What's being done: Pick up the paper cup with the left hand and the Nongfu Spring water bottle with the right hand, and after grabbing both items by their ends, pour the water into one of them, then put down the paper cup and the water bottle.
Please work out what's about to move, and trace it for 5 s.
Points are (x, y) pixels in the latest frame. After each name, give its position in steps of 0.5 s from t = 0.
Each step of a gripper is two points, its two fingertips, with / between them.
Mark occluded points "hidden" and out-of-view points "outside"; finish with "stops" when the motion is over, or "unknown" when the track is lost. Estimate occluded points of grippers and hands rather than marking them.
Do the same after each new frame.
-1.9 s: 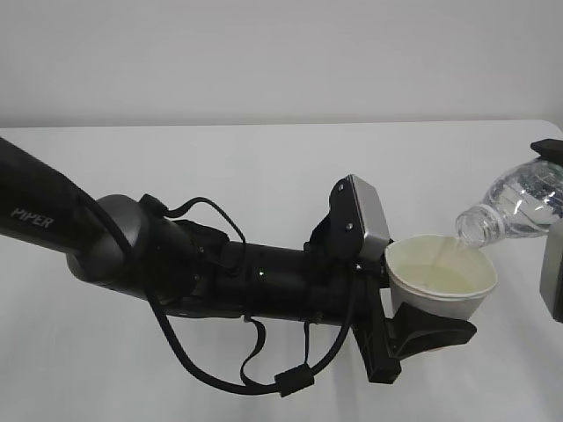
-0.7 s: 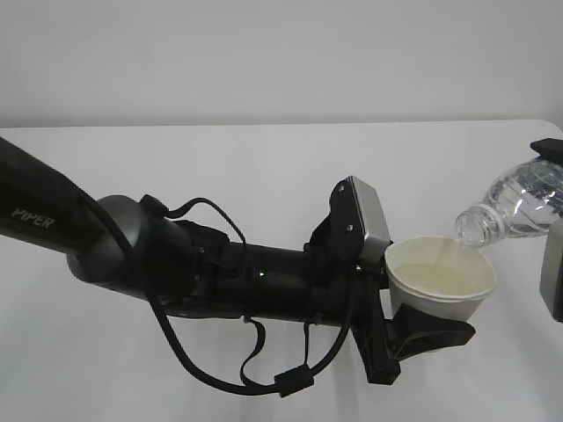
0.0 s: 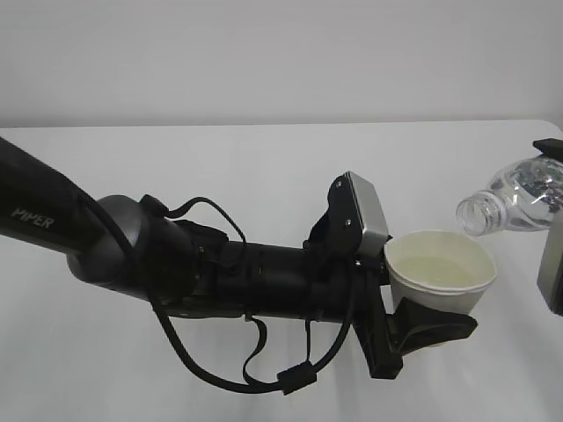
white paper cup: (438, 285) (438, 282) (433, 265) (429, 255) (428, 250) (428, 249) stops
clear water bottle with green label: (541, 192) (544, 183) (552, 162) (560, 145) (560, 131) (557, 144) (548, 173) (532, 185) (521, 181) (509, 178) (497, 182)
robot's left gripper: (457, 282)/(479, 326) (457, 278)/(478, 322) (450, 258)/(475, 298) (448, 252)/(474, 290) (444, 244)/(471, 280) (444, 244)/(471, 280) (444, 244)/(472, 280) (445, 243)/(473, 279) stops
robot's right gripper: (529, 183)/(537, 143) (525, 183)/(541, 143) (519, 173)/(548, 136) (516, 142)/(555, 113) (521, 104)/(561, 88) (522, 127)/(561, 116) (504, 152)/(539, 147) (516, 185)/(552, 187) (501, 183)/(533, 185) (471, 185)/(502, 182) (459, 190)/(489, 187)

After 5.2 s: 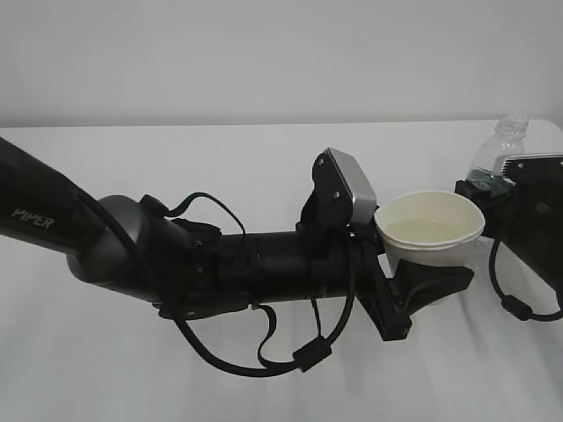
white paper cup: (428, 245) (428, 245) (428, 245) (428, 245) (428, 245) (428, 242) (425, 232) (424, 223) (414, 202) (365, 189) (301, 192)
clear water bottle with green label: (493, 183) (490, 185) (486, 187) (482, 188) (478, 190) stops
robot's left gripper: (447, 241)/(475, 276) (447, 241)/(475, 276) (447, 241)/(475, 276) (447, 241)/(475, 276) (447, 241)/(475, 276) (449, 239)/(477, 274) (443, 226)/(473, 258) (443, 223)/(472, 254) (429, 198)/(462, 226) (380, 189)/(409, 211) (323, 183)/(348, 202)
robot's right gripper: (458, 191)/(487, 188) (454, 193)/(489, 190) (447, 193)/(489, 189) (441, 198)/(482, 193) (443, 210)/(485, 206) (456, 214)/(500, 210) (487, 233)/(538, 228) (529, 197)/outside (545, 180)/outside (542, 185)/outside (541, 185)/outside

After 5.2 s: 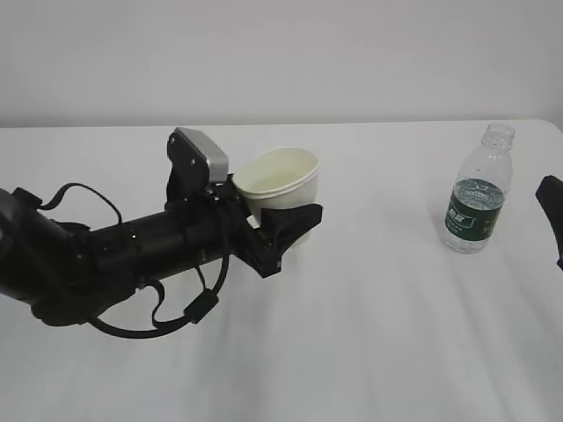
white paper cup: (280, 195) (232, 209) (187, 203) (138, 194) (115, 190) (118, 200) (124, 206) stops
robot's left gripper: (297, 191)/(322, 210) (246, 208)/(272, 225) (195, 207)/(224, 216) (141, 202)/(173, 201) (114, 198)/(146, 197) (126, 201)/(156, 201) (130, 208)/(159, 208) (122, 207)/(167, 207) (107, 213)/(155, 213) (93, 228)/(143, 229) (92, 253)/(137, 258)
robot's right gripper: (540, 186)/outside (533, 189)/outside (529, 199)/outside (529, 200)/outside (529, 200)/outside (528, 201)/outside (528, 201)/outside (528, 201)/outside (528, 201)/outside (523, 195)/outside (514, 202)/outside

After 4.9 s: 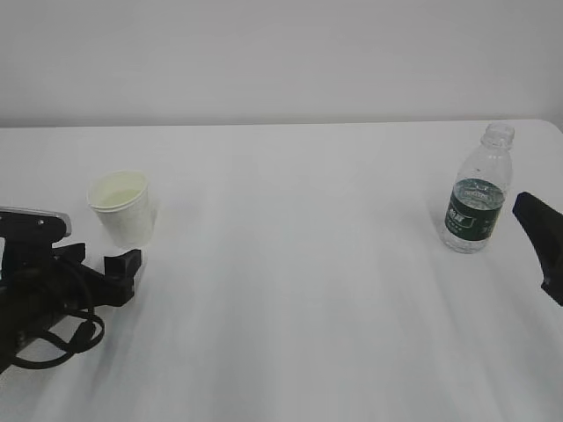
robot's left gripper: (93, 251)/(139, 255) (80, 202)/(126, 206) (36, 85)/(87, 83) (58, 73)/(109, 74) (16, 59)/(69, 57) outside outside outside stops
robot's right gripper: (516, 201)/outside (513, 199)/outside (515, 94)/outside (553, 76)/outside outside outside stops

